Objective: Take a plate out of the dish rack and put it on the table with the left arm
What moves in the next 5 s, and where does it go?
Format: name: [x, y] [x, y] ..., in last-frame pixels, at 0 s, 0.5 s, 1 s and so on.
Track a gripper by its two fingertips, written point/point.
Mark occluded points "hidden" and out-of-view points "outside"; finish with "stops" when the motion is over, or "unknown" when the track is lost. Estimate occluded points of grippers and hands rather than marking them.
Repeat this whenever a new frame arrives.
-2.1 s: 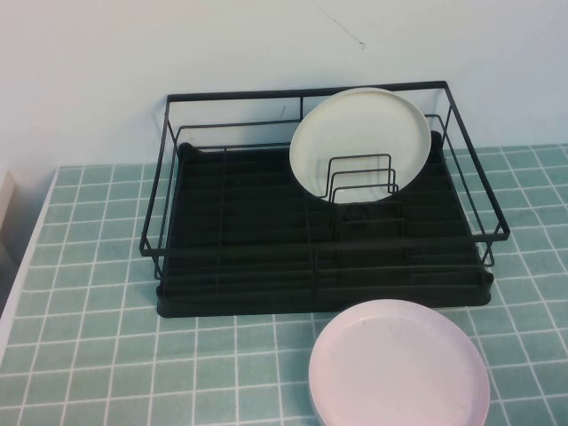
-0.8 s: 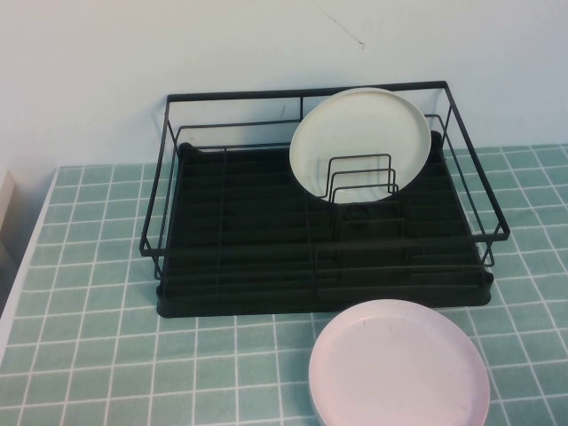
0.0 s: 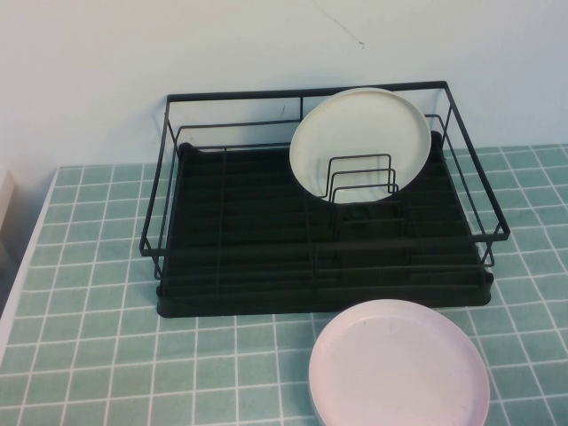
white plate: [360, 146] [360, 146] [360, 146] [360, 146] [360, 146] [360, 146] [360, 146] [360, 145] [359, 145] [358, 145] [349, 81]
black robot gripper: outside outside outside outside outside outside outside [165, 131]/[174, 115] [228, 147]/[235, 127] [290, 164]/[296, 140] [293, 97]/[300, 82]

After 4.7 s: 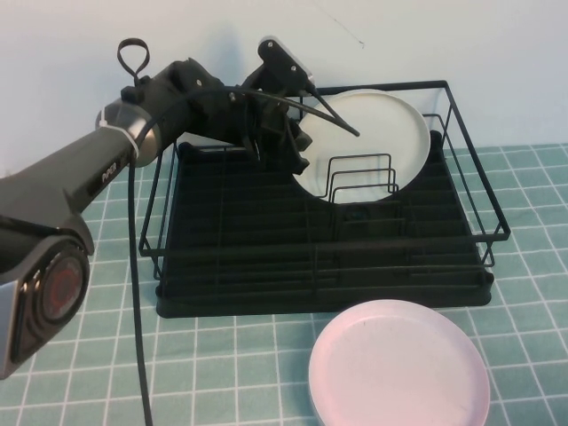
white plate: [359, 146] [343, 37] [384, 80] [388, 335] [402, 322] [422, 366] [420, 393] [418, 396] [423, 391] [428, 387] [428, 387]
black robot gripper: [304, 166]/[311, 141] [285, 51]/[293, 43] [299, 39]/[293, 44] [315, 292]/[315, 277] [328, 296]/[334, 264] [351, 343]/[370, 316] [335, 349]/[362, 332] [393, 393]/[397, 381] [422, 424]/[406, 421] [479, 418]/[459, 408] [566, 424]/[546, 424]

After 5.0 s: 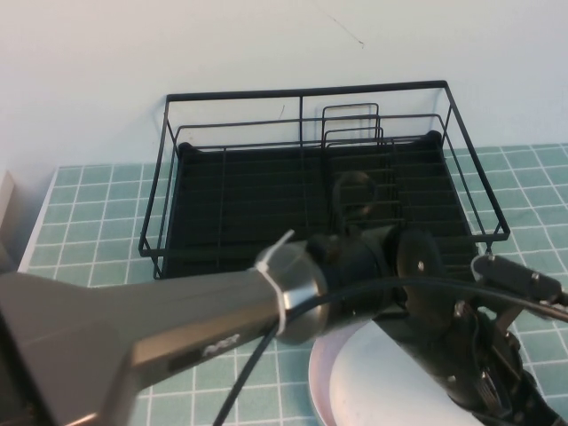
white plate: [428, 387] [424, 387] [410, 379] [399, 373] stops
black robot gripper: [566, 424]/[546, 424] [566, 424]/[546, 424] [537, 370]/[517, 359] [496, 326]/[477, 301] [411, 334]/[394, 277] [333, 344]/[321, 257] outside outside outside outside outside

